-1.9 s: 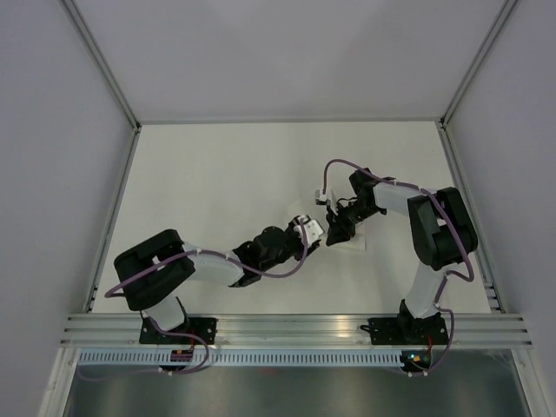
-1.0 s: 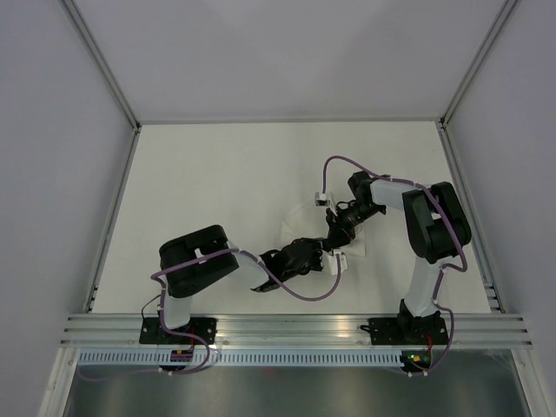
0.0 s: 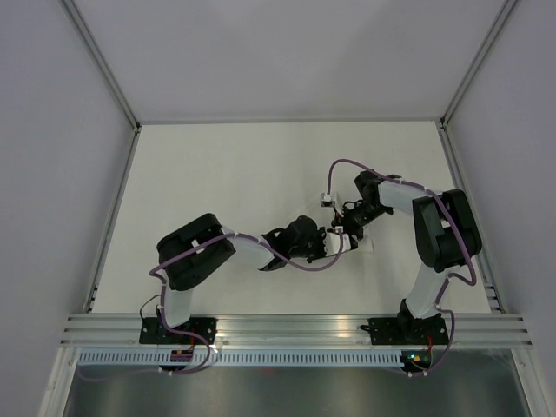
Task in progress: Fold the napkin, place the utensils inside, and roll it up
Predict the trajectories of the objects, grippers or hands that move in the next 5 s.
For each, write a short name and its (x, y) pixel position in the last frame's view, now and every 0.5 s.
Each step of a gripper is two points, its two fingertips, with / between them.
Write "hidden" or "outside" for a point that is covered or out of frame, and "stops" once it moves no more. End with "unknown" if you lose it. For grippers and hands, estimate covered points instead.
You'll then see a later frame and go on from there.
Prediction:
white cloth napkin: (329, 232) (331, 232) (331, 236) (331, 238) (329, 239) (327, 239) (326, 237) (326, 238) (326, 240) stops
robot's left gripper: (331, 245)/(332, 252) (332, 245)/(333, 251) (332, 247)/(333, 251) (332, 253)/(333, 257) (331, 253)/(332, 256) (318, 246)/(321, 251) (301, 234)/(305, 238) (316, 247)/(323, 259) (320, 245)/(325, 266) (324, 240)/(327, 258) (330, 255)/(330, 255)
robot's right gripper: (335, 252)/(336, 242) (352, 235)/(356, 223) (348, 253)/(353, 234) (334, 261)/(338, 242) (332, 256)/(333, 249) (329, 253)/(330, 247) (328, 248)/(329, 244) (327, 250)/(327, 247) (328, 253)/(327, 251) (329, 257)/(329, 255) (332, 258)/(332, 254)

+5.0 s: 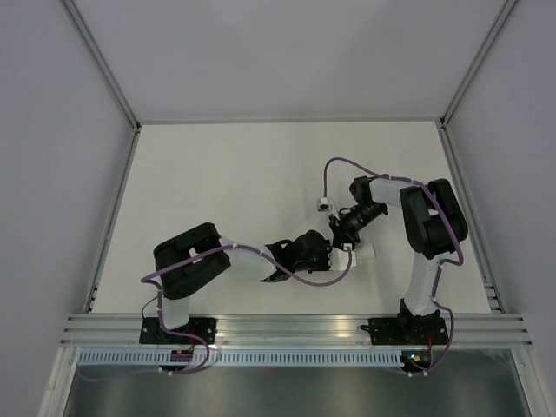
robot's left gripper: (329, 255)/(329, 255) (332, 254)/(332, 254) (331, 252)/(331, 252) (331, 253)/(331, 253) (329, 254)/(329, 255) (320, 247)/(323, 252) (303, 224)/(308, 230) (317, 241)/(323, 252) (321, 245)/(326, 262) (328, 252)/(328, 257) (331, 255)/(331, 258)
robot's right gripper: (332, 258)/(332, 254) (342, 245)/(343, 237) (359, 238)/(363, 225) (339, 256)/(344, 238) (334, 255)/(336, 244) (333, 253)/(334, 246) (333, 249)/(334, 243) (331, 251)/(331, 248) (333, 258)/(332, 255) (333, 259)/(333, 256) (336, 260)/(337, 251)

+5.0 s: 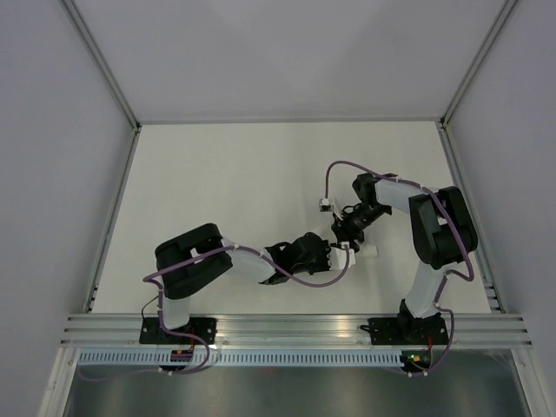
robot's left gripper: (331, 255)/(331, 258) (330, 254)/(331, 257) (331, 253)/(331, 255) (330, 253)/(331, 255) (329, 253)/(332, 257) (311, 238)/(317, 243) (284, 218)/(294, 224) (312, 241)/(322, 258) (318, 240)/(324, 259) (324, 250)/(325, 256) (324, 251)/(326, 258)
robot's right gripper: (337, 258)/(337, 249) (353, 226)/(357, 215) (349, 255)/(354, 237) (334, 260)/(337, 241) (335, 254)/(336, 246) (331, 253)/(332, 245) (329, 249)/(329, 243) (328, 249)/(327, 245) (326, 255)/(326, 251) (327, 258)/(326, 252) (334, 255)/(334, 243)

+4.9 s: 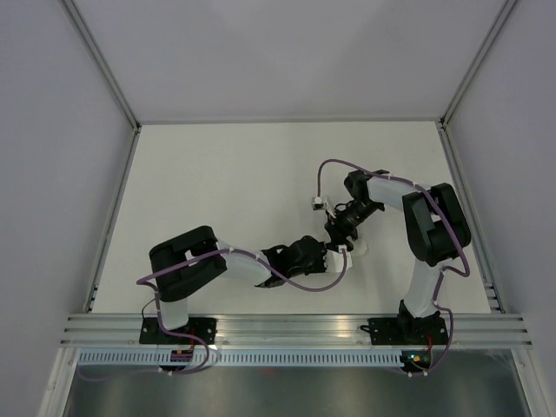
white cloth napkin: (321, 249) (321, 248) (321, 248) (321, 248) (321, 248) (321, 247) (320, 245) (315, 229) (309, 213) (303, 204) (299, 202)
robot's left gripper: (324, 251)/(326, 258) (325, 250)/(326, 256) (324, 247)/(325, 253) (324, 247)/(325, 251) (325, 248)/(326, 252) (322, 244)/(325, 251) (298, 204)/(305, 210) (277, 197)/(288, 201) (269, 210)/(280, 210) (271, 198)/(283, 195) (281, 193)/(292, 189)
robot's right gripper: (331, 257)/(331, 246) (349, 233)/(351, 221) (352, 248)/(358, 230) (335, 256)/(340, 234) (328, 259)/(330, 239) (328, 252)/(329, 244) (325, 250)/(326, 244) (322, 239)/(323, 234) (311, 218)/(314, 216) (301, 210)/(305, 209) (296, 209)/(300, 209)

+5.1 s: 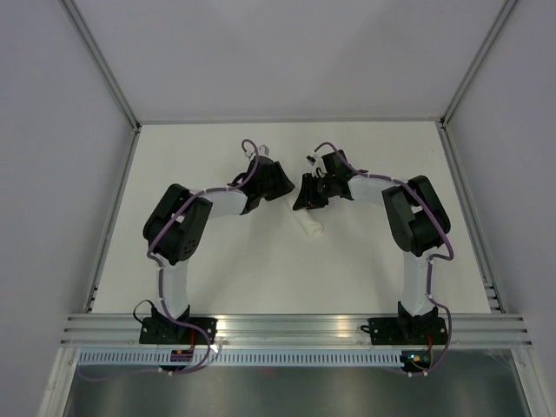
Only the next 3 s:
robot's left gripper: (284, 191)/(294, 186) (286, 188)/(295, 185) (286, 188)/(294, 186) (286, 187)/(297, 185) (286, 187)/(298, 185) (287, 177)/(301, 175) (278, 173)/(292, 171)
robot's right gripper: (295, 209)/(299, 209) (289, 207)/(294, 208) (291, 204)/(298, 206) (295, 200)/(302, 202) (297, 202)/(303, 203) (296, 198)/(303, 199) (296, 194)/(303, 195)

